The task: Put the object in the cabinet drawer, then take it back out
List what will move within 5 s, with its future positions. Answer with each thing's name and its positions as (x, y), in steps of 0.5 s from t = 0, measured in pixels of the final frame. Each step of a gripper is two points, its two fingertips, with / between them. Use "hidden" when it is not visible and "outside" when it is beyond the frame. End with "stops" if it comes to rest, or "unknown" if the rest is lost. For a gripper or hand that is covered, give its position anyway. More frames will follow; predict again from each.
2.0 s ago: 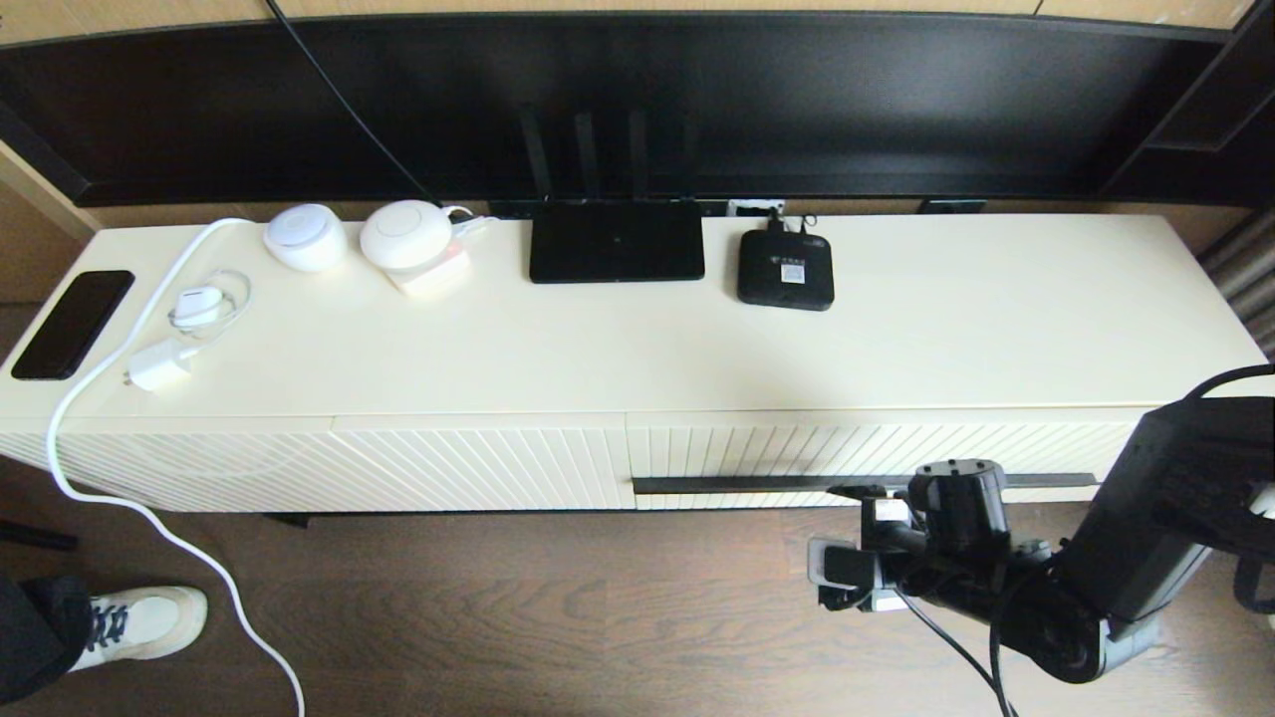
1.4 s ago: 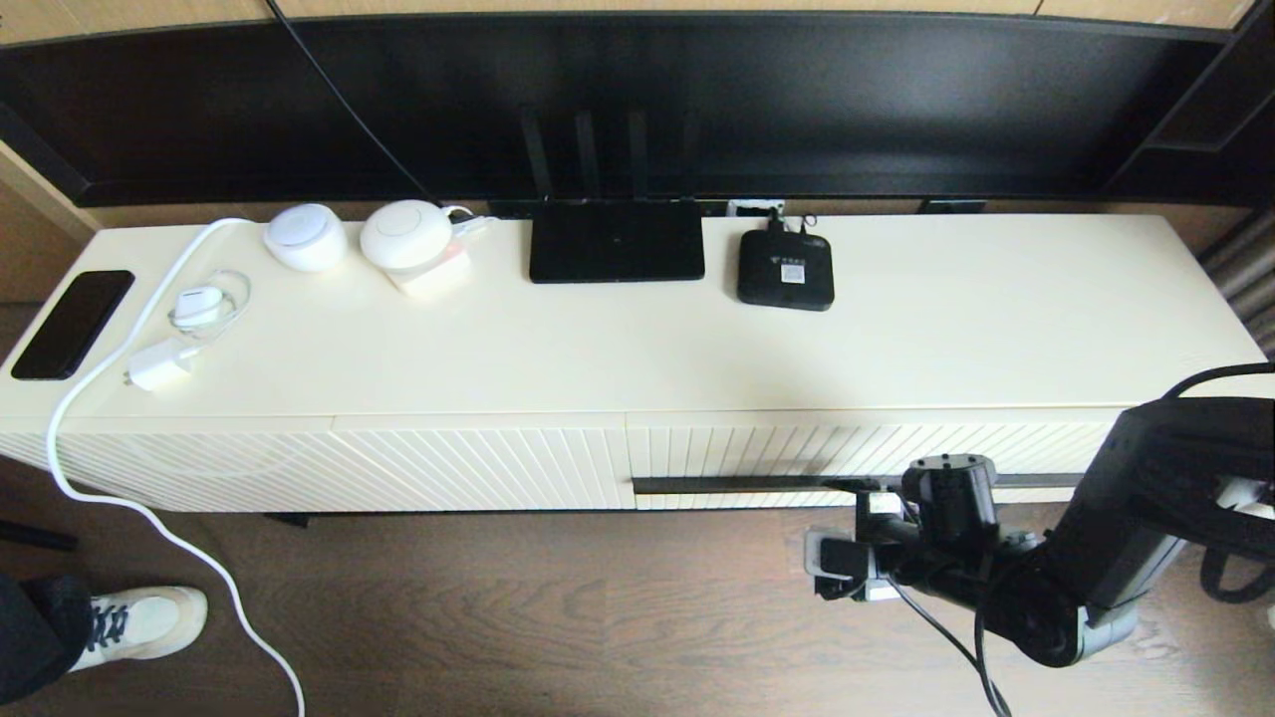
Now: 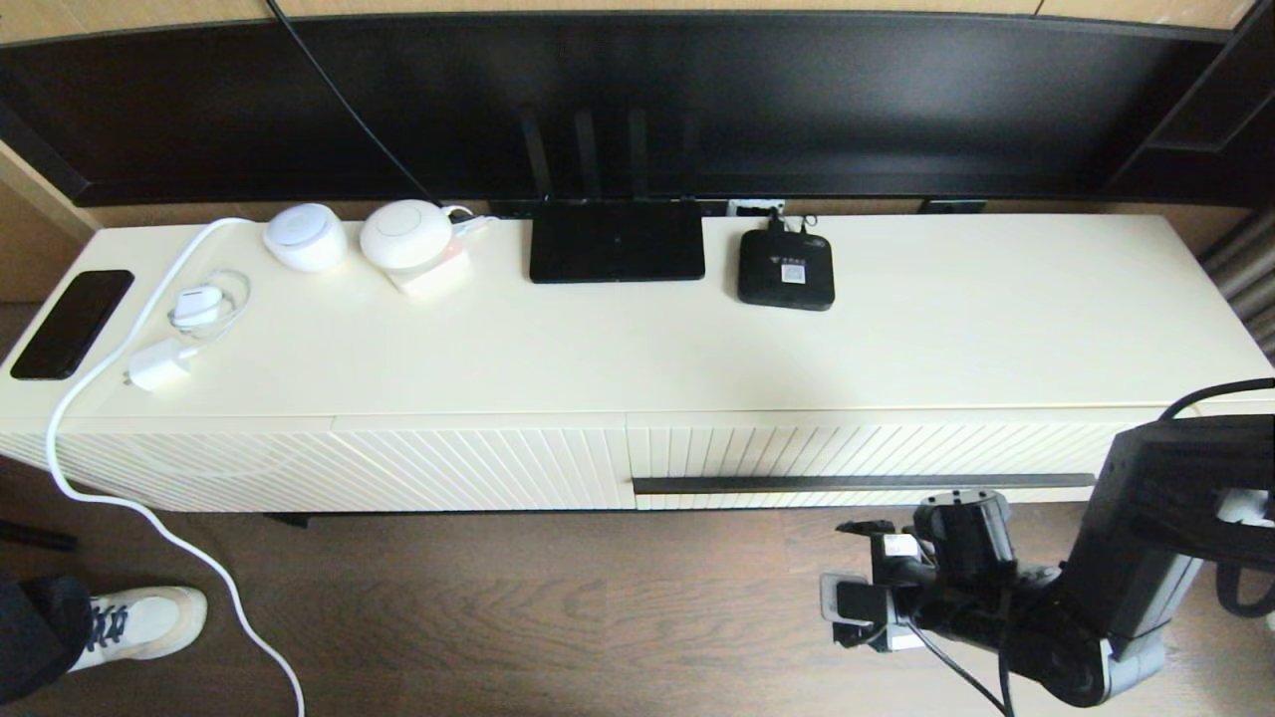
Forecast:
cream drawer with black handle: (896, 442) (896, 442) (896, 442) (896, 442) (898, 445) (904, 462) (912, 484) stops
robot's right gripper: (845, 625)/(841, 535) (845, 600)/(844, 509) (827, 565)/(830, 480) (826, 564)/(830, 481) (833, 578)/(835, 494) (850, 625)/(847, 535) (873, 654)/(866, 556) (901, 634)/(898, 549) (992, 606)/(992, 603) (1078, 563)/(1079, 562) (988, 475)/(991, 474)

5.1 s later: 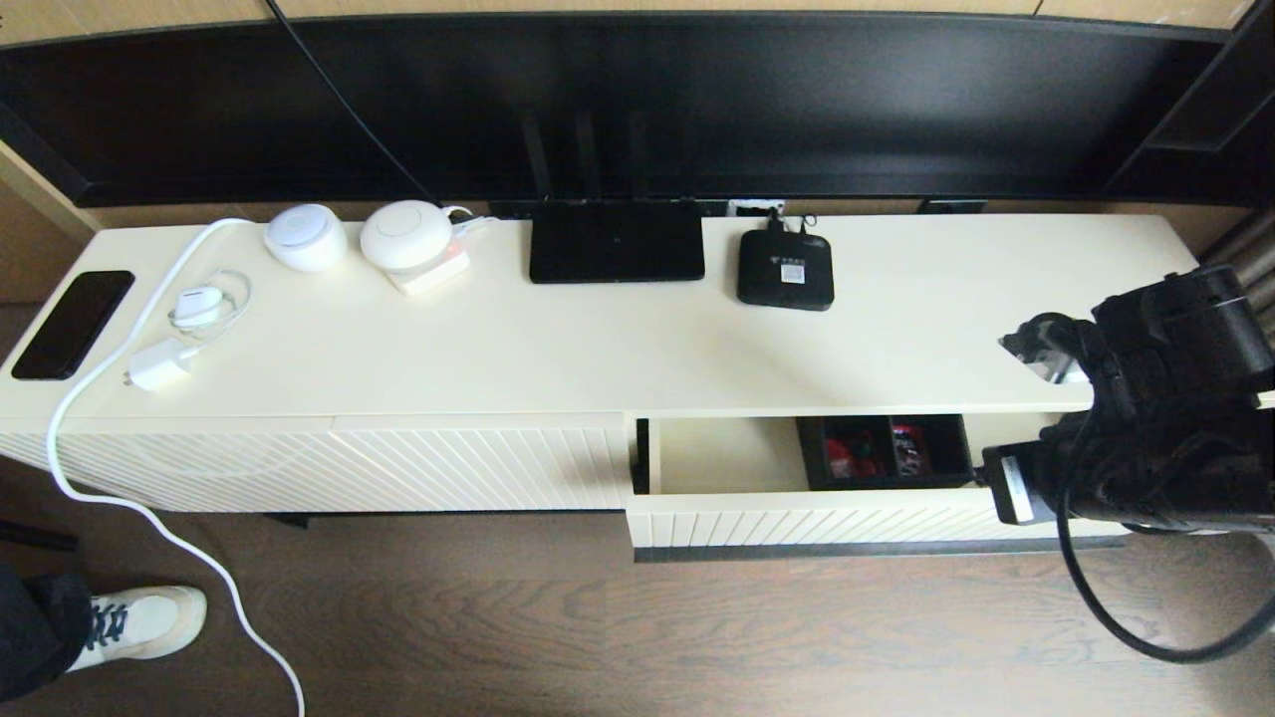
cream drawer with black handle: (910, 478) (910, 478) (910, 478) (910, 478) (913, 488) (919, 514) (924, 540) stops
black compartment organizer box: (881, 434) (881, 434) (881, 434) (881, 434) (885, 450) (896, 491) (906, 532) stops
robot's right gripper: (979, 472)/(981, 472) (930, 458)/(932, 458) (906, 449)/(908, 449) (901, 449)/(903, 448) (918, 481)/(920, 481) (936, 553)/(938, 553) (959, 634)/(961, 633) (955, 602)/(957, 602) (957, 533)/(959, 533) (929, 534)/(946, 536) (900, 529)/(970, 527)

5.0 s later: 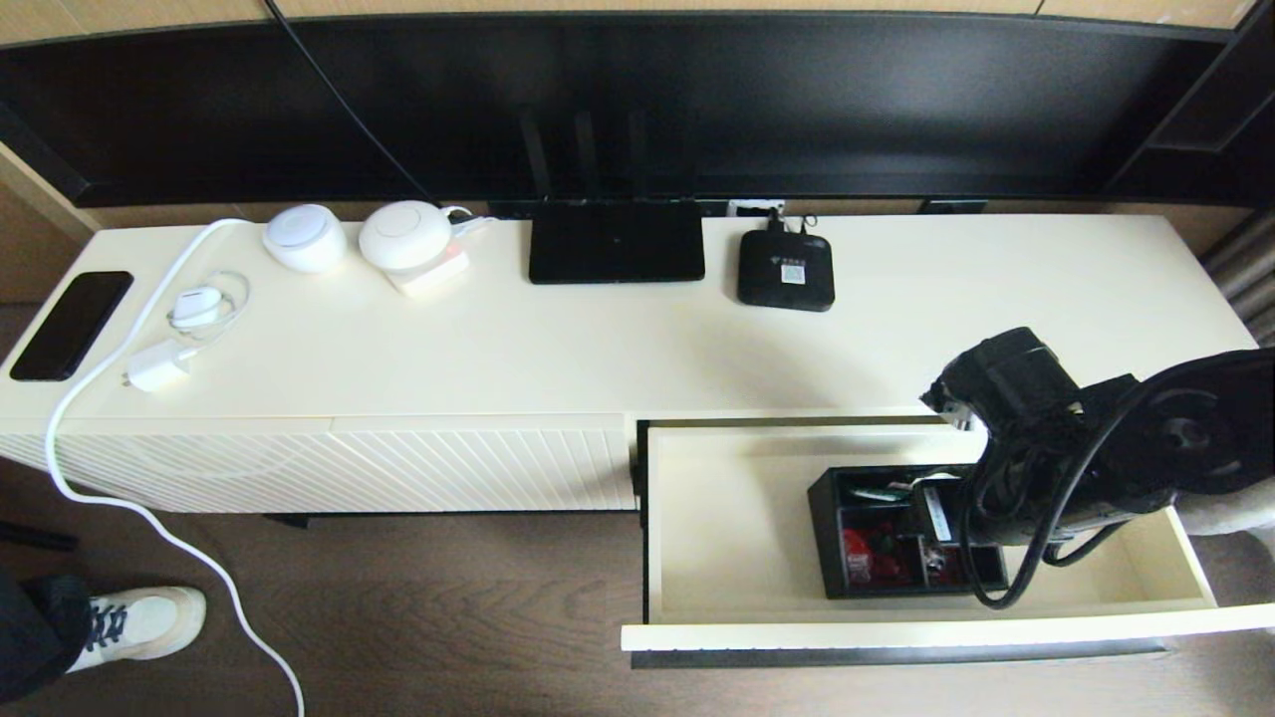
black compartment organizer box: (906, 532) (906, 532) (906, 532) (906, 532) (906, 532) (906, 532) (912, 530) (923, 527) (934, 525) (960, 519) (998, 491)
robot's right gripper: (900, 529)/(970, 527) (883, 540)/(974, 540) (868, 538)/(964, 541) (857, 541)/(952, 543) (858, 547)/(952, 546) (868, 544)/(935, 543) (899, 544)/(905, 543) (902, 543)/(907, 543) (920, 544)/(926, 544) (947, 539)/(953, 539) (988, 523)/(994, 523)

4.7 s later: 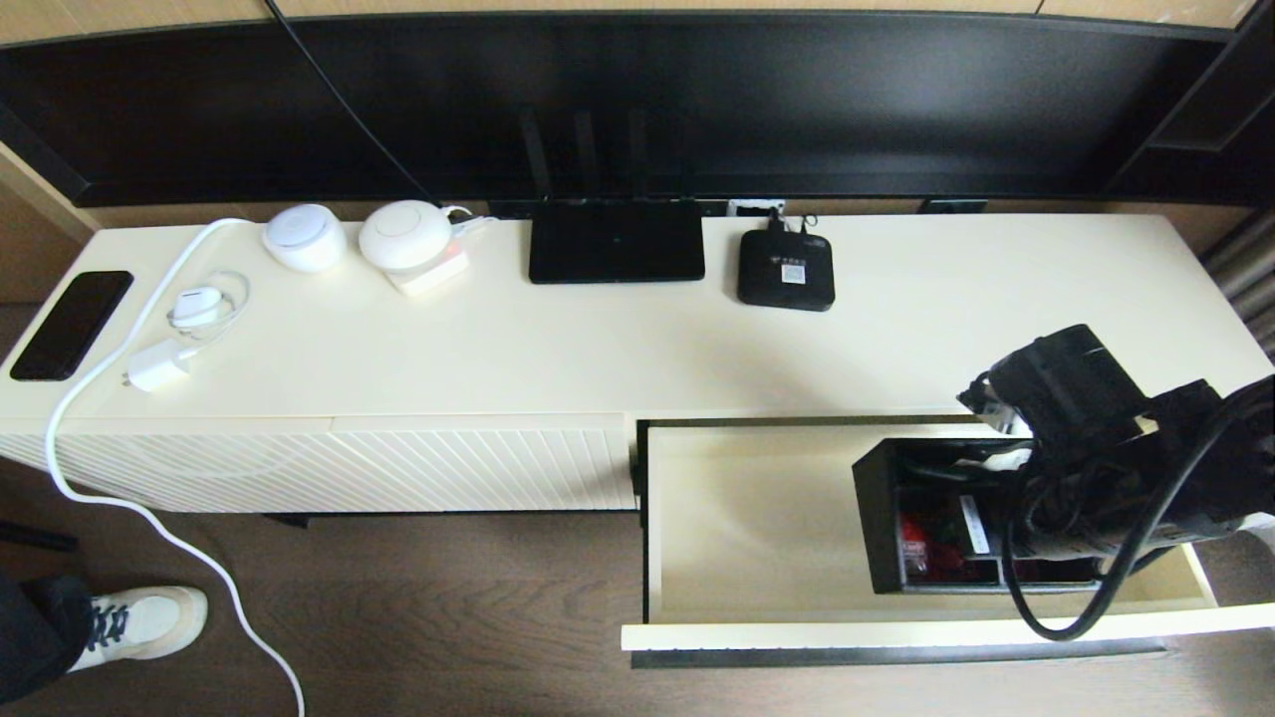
black compartment organizer box: (974, 516) (1016, 464) (1010, 347) (985, 316) (969, 309) (959, 307) (954, 312) stops
robot's right gripper: (963, 535)/(969, 535) (1005, 487)/(1012, 487) (1000, 373)/(1007, 373) (972, 337)/(978, 337) (953, 330)/(959, 330) (942, 326)/(947, 327) (921, 335)/(960, 335) (921, 291)/(1005, 291) (980, 312)/(1072, 298) (1086, 555)/(1088, 553) (1049, 708)/(1050, 705)

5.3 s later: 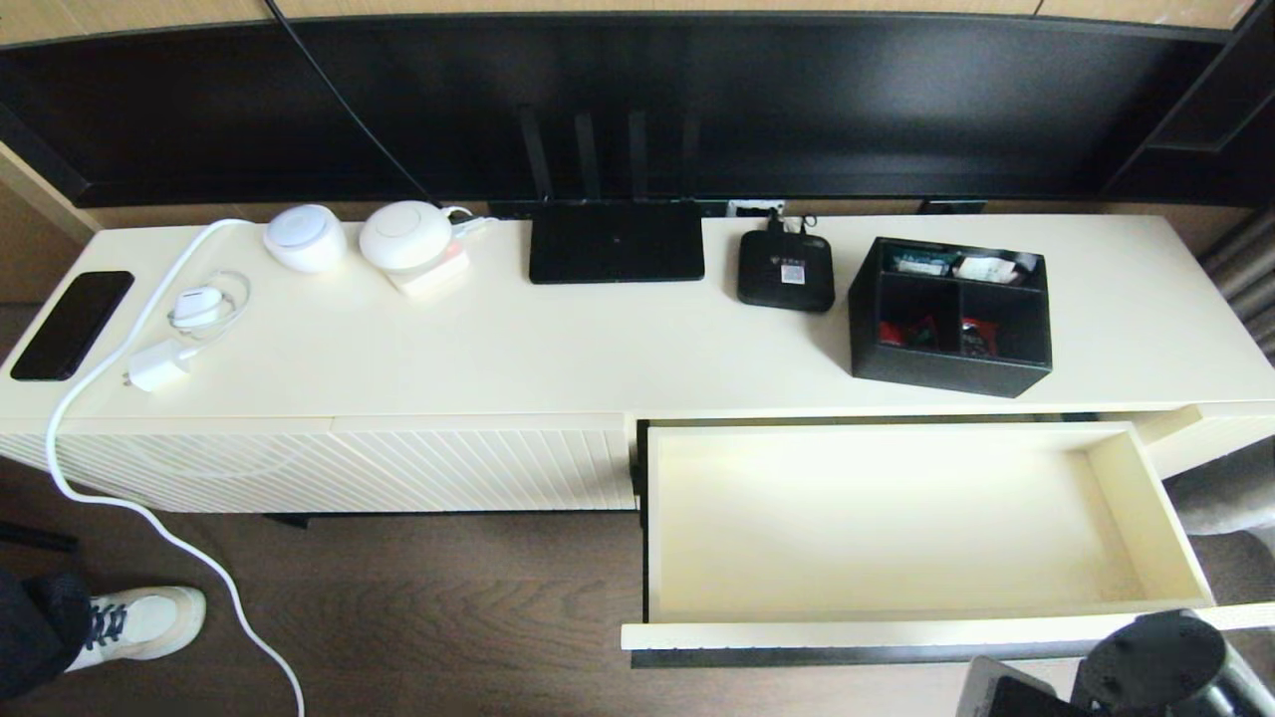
cream drawer with black handle: (924, 540) (924, 540) (923, 529) (916, 499) (909, 476) (906, 463) (902, 455) stops
robot's right gripper: (999, 715)/(1000, 714) (940, 691)/(941, 689) (905, 626)/(906, 624) (893, 571)/(894, 569) (882, 519)/(884, 518) (869, 489)/(871, 487) (861, 476)/(863, 475) (848, 465)/(849, 464) (841, 462)/(843, 461) (858, 483)/(859, 482) (947, 490)/(949, 489)

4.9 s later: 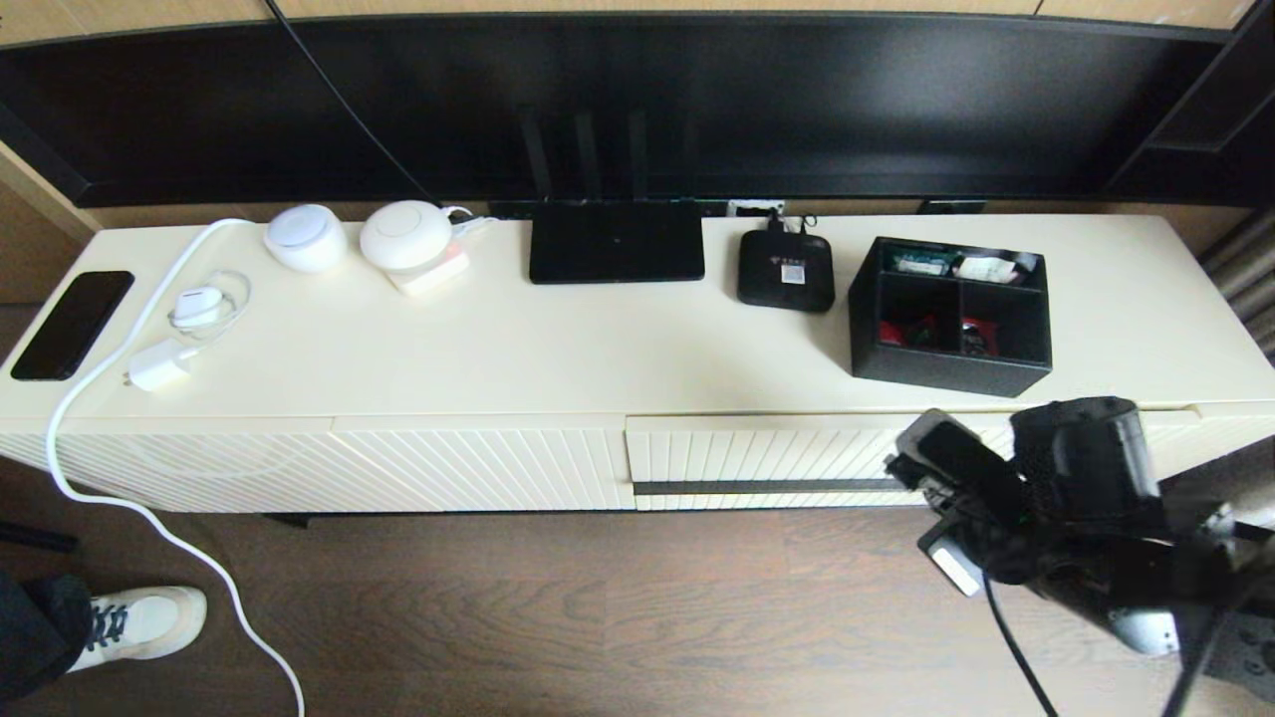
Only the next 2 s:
robot's right gripper: (930, 494)/(932, 493) (1160, 496)/(1163, 495) outside outside outside

